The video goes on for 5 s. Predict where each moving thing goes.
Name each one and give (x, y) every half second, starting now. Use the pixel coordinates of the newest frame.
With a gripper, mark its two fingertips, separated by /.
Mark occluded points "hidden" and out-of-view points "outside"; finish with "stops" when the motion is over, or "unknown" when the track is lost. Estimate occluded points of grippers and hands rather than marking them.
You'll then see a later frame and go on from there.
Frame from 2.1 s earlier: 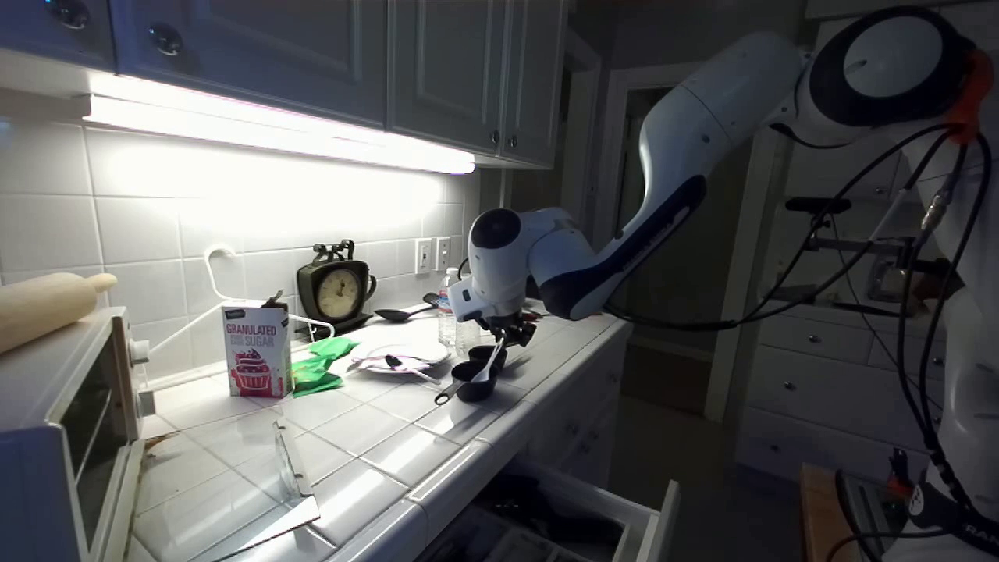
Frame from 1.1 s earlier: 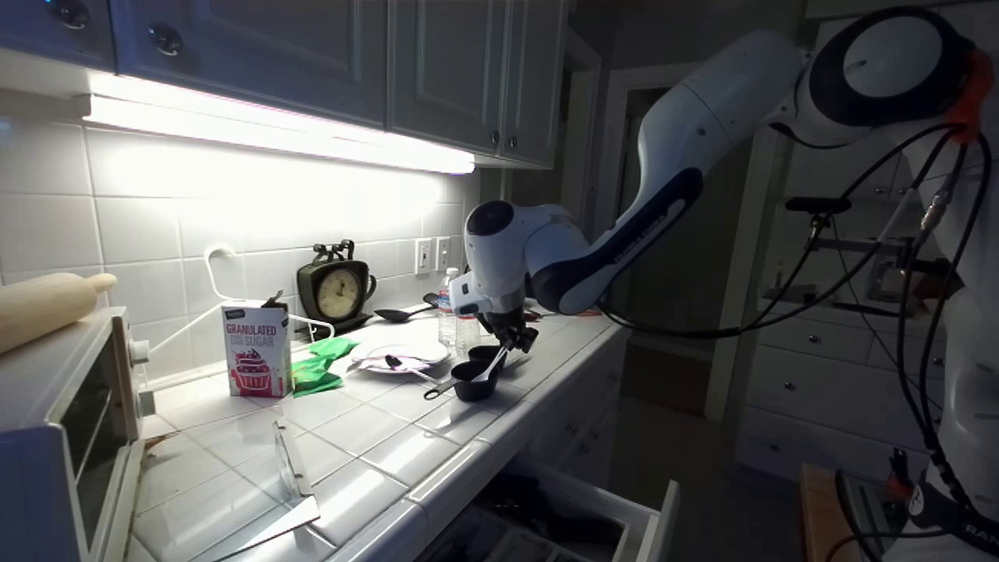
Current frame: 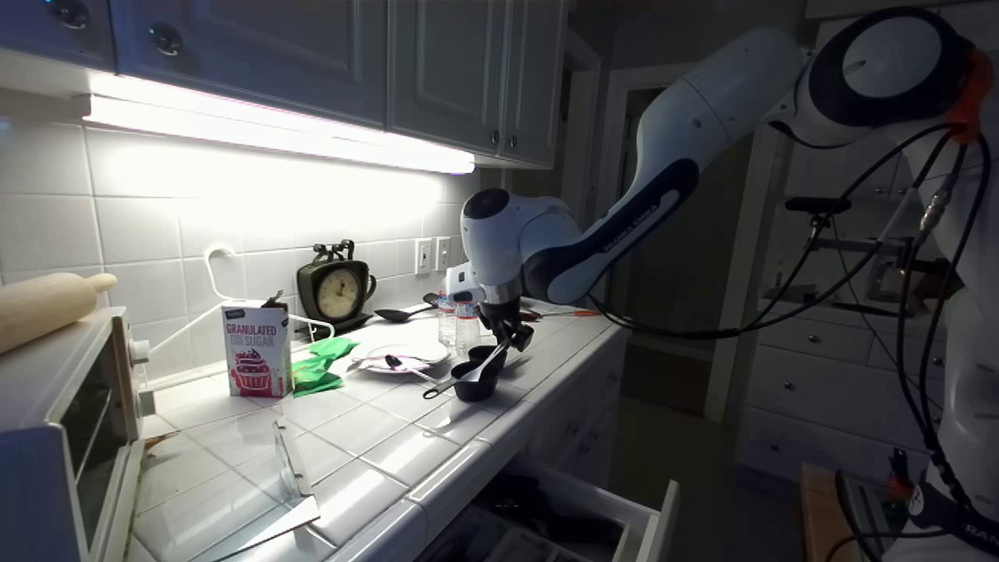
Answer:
white plastic spoon: (484, 364) (482, 358) (480, 353) (478, 347) (490, 336) (498, 329) (501, 327) (501, 326) (498, 324) stops
gripper: (502, 343)/(508, 347) (502, 341)/(508, 345) (504, 337)/(510, 341) (508, 327)/(513, 331) (517, 315)/(522, 319) (527, 311)/(532, 315) (533, 309)/(538, 313) (532, 307)/(536, 311) (524, 301)/(529, 306) (520, 296)/(525, 301) (516, 291)/(521, 296)

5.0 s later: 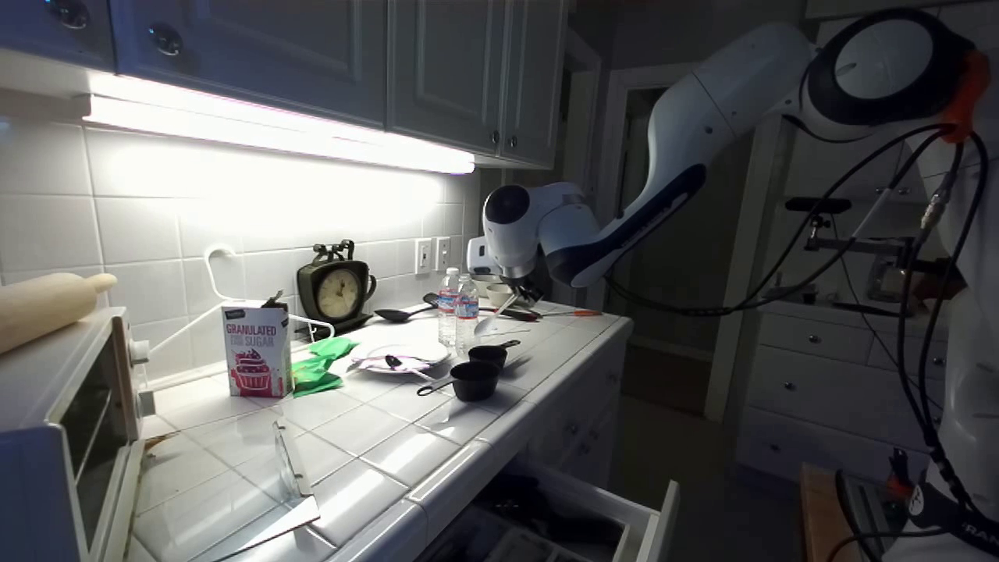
gripper: (516, 291)/(521, 296) (513, 290)/(519, 294) (512, 288)/(518, 292) (513, 284)/(519, 288) (513, 283)/(519, 287) (512, 279)/(518, 283) (506, 274)/(513, 277) stops

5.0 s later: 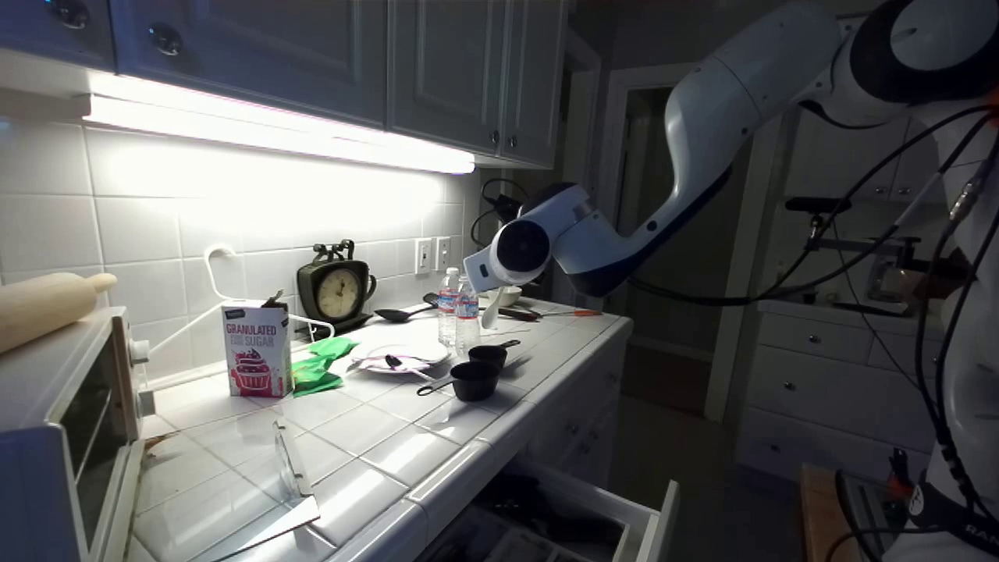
white plastic spoon: (492, 309) (495, 327) (495, 343) (495, 353) (497, 360) (497, 365) (495, 369) (492, 371) stops
gripper: (505, 267)/(512, 270) (510, 288)/(517, 291) (510, 303)/(517, 306) (511, 312)/(518, 315) (511, 323)/(518, 326) (511, 333)/(518, 336) (512, 341)/(518, 344) (510, 344)/(516, 348) stops

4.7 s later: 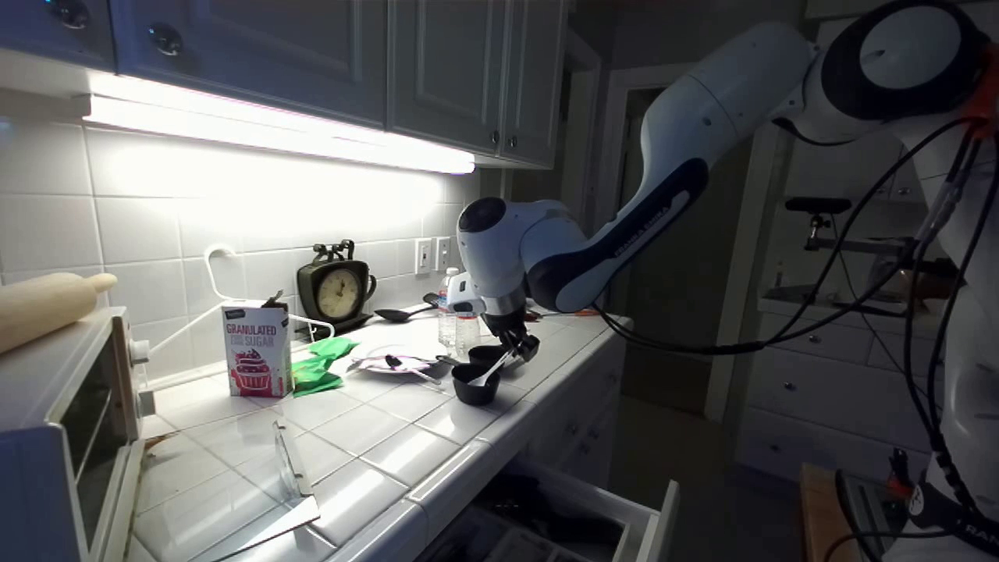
white plastic spoon: (489, 372) (487, 373) (486, 374) (483, 375) (481, 375) (478, 374) (474, 372) (472, 365) (471, 357) (478, 350) (486, 343)
gripper: (510, 349)/(516, 354) (511, 351)/(516, 355) (512, 354)/(517, 358) (512, 356)/(517, 361) (512, 356)/(516, 361) (511, 357)/(516, 362) (510, 355)/(514, 360) (510, 350)/(514, 354) (511, 344)/(514, 348) (514, 338)/(518, 342) (521, 330)/(524, 334)

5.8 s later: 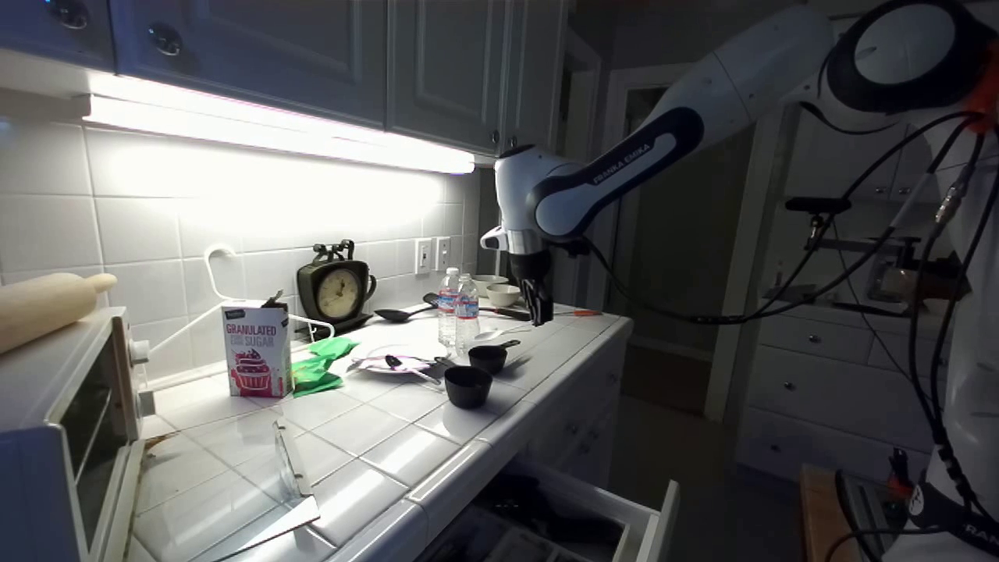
gripper: (537, 322)/(539, 326) (544, 322)/(546, 326) (547, 323)/(550, 327) (544, 324)/(547, 328) (537, 324)/(539, 328) (536, 322)/(539, 326) (539, 317)/(541, 321) (538, 313)/(541, 317) (536, 308)/(540, 312) (535, 303)/(538, 307) (533, 297)/(537, 302)

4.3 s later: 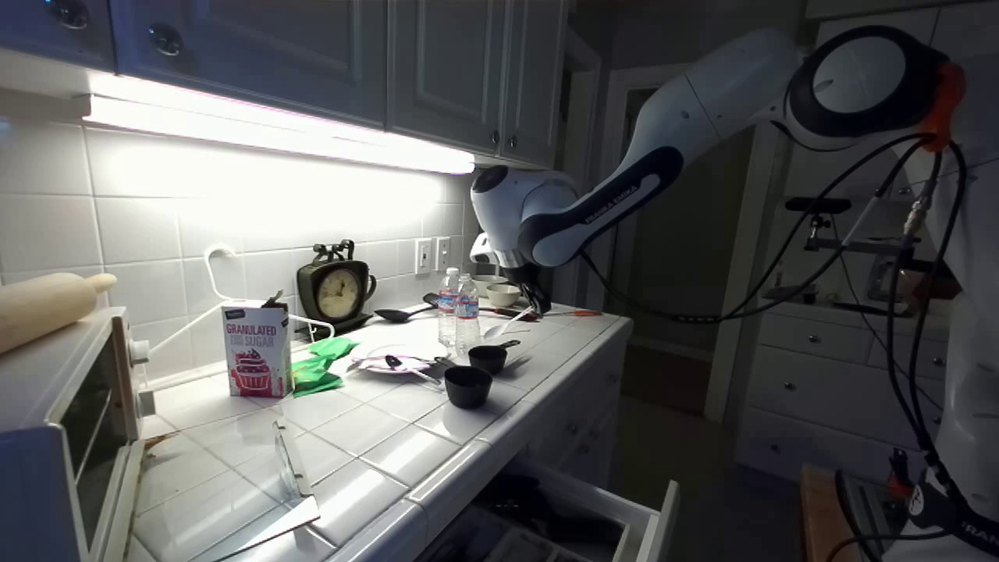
gripper: (535, 305)/(539, 309) (534, 300)/(538, 304) (532, 295)/(536, 299) (531, 292)/(535, 296) (530, 288)/(535, 292) (533, 285)/(538, 289) (533, 280)/(538, 284) (530, 277)/(536, 281) (524, 275)/(530, 280) stops

